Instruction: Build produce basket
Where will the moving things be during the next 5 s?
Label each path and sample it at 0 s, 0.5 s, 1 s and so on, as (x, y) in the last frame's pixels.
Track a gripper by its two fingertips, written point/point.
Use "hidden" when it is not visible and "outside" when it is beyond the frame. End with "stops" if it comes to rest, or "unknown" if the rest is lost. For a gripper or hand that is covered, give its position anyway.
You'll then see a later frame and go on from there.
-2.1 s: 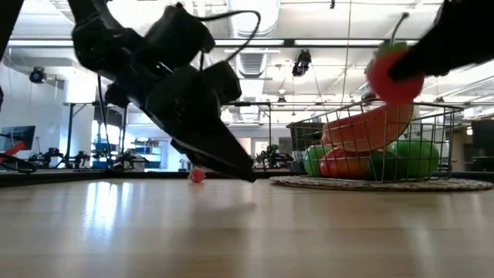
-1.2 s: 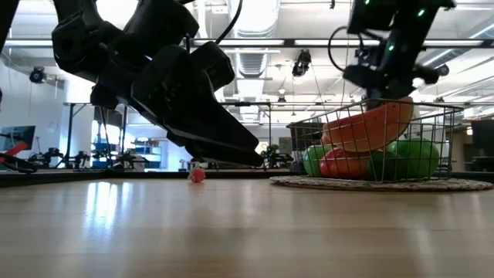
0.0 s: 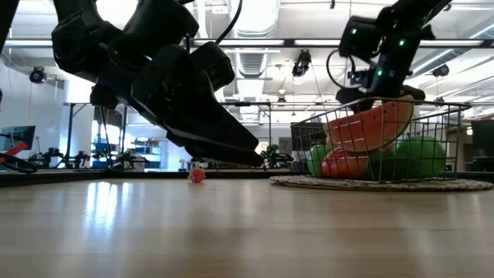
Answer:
red toy strawberry: (197, 175) (197, 175) (197, 175) (197, 175) (197, 175) (197, 175) (198, 175) (209, 171) (224, 143) (238, 102) (245, 75)
robot's left gripper: (260, 163)/(255, 147) (243, 133)/(240, 117) (176, 109)/(179, 103) (161, 139)/(173, 135) (188, 161)/(205, 158) (190, 177)/(209, 178) (188, 181)/(203, 183) (202, 179)/(208, 181) (232, 163)/(231, 168) (260, 97)/(253, 100) (258, 84)/(249, 86)
robot's right gripper: (357, 145)/(376, 143) (345, 108)/(360, 109) (317, 70)/(325, 78) (293, 94)/(301, 95) (304, 88)/(314, 82) (310, 105)/(321, 98) (309, 104)/(320, 97) (314, 104)/(325, 98) (333, 158)/(346, 152) (293, 107)/(312, 117) (245, 66)/(261, 75)

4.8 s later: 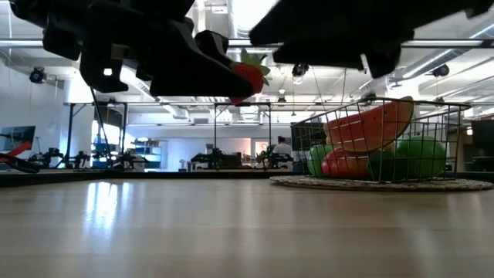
red toy strawberry: (246, 78) (243, 69) (244, 70) (276, 86) (351, 61) (386, 93) hidden hidden hidden hidden hidden
robot's left gripper: (259, 88)/(251, 90) (257, 79)/(247, 80) (258, 77)/(249, 78) (260, 90)/(242, 96) (258, 133)/(242, 145) (261, 153)/(247, 168) (266, 144)/(255, 155) stops
robot's right gripper: (253, 77)/(273, 88) (247, 70)/(258, 76) (242, 85)/(242, 85) (268, 95)/(268, 95) (342, 45)/(342, 45) (391, 124)/(391, 124) (379, 137)/(379, 137) (378, 142)/(379, 142) (378, 137)/(386, 137) (364, 112)/(373, 115) (379, 79)/(379, 86)

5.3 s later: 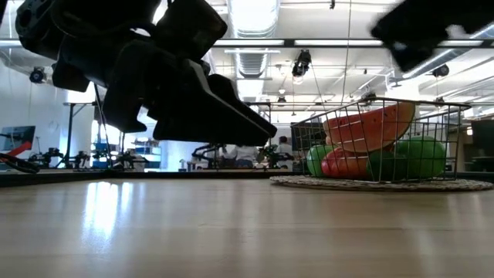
robot's left gripper: (273, 133)/(265, 139) (269, 139)/(260, 147) (269, 140)/(259, 148) (268, 140)/(260, 147) (233, 101)/(233, 99) (165, 96)/(164, 80) (142, 108)/(140, 94) (132, 91)/(123, 75) (124, 83)/(121, 80) stops
robot's right gripper: (370, 68)/(367, 70) (323, 72)/(323, 72) (383, 76)/(383, 76) (405, 77)/(405, 77) (410, 91)/(410, 91) (410, 95)/(410, 95) (410, 96)/(410, 96) (410, 97)/(410, 97) (410, 98)/(410, 98) (401, 97)/(401, 97) (396, 101)/(396, 101)

